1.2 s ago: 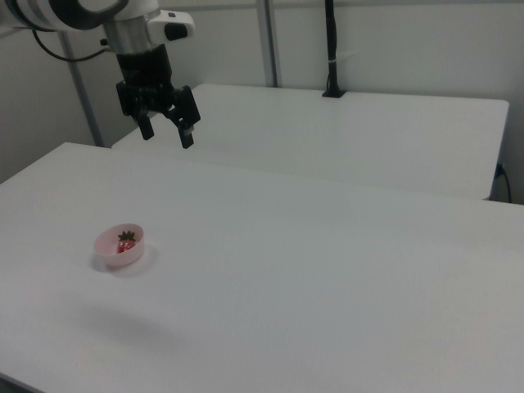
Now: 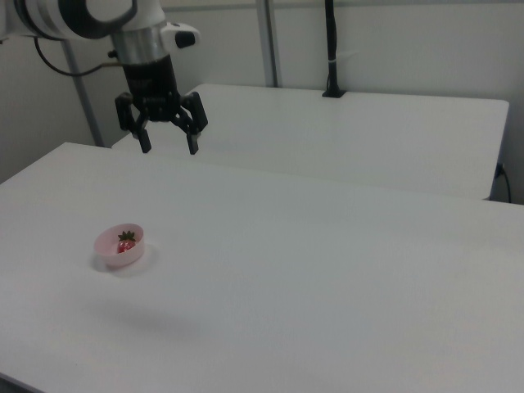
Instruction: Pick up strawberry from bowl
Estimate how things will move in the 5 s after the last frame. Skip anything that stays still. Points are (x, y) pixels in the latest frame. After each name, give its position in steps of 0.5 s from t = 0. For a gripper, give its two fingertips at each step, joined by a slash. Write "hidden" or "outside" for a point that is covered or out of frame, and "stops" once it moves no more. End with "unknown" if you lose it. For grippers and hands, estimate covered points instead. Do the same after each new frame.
red strawberry: (125, 245) (125, 245) (125, 245) (125, 245) (125, 245) (125, 245) (125, 245) (125, 243) (125, 236) (126, 229) (128, 221)
gripper: (192, 152)/(150, 150) (161, 183)/(129, 176) (129, 219)/(102, 212) (144, 230)/(113, 227) (142, 231)/(117, 230) (133, 234)/(107, 233) (133, 239)/(107, 238) (135, 245)/(110, 244) (135, 247)/(120, 246) (139, 232)/(125, 231) (140, 222)/(125, 221)

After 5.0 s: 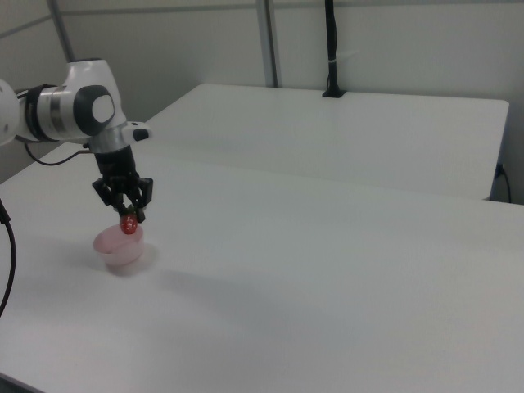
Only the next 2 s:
red strawberry: (129, 220) (155, 251) (168, 268) (171, 273) (171, 273)
gripper: (142, 222)/(127, 221) (170, 250)/(156, 248) (190, 266)/(170, 261) (192, 228)/(166, 219) (180, 163)/(156, 152)

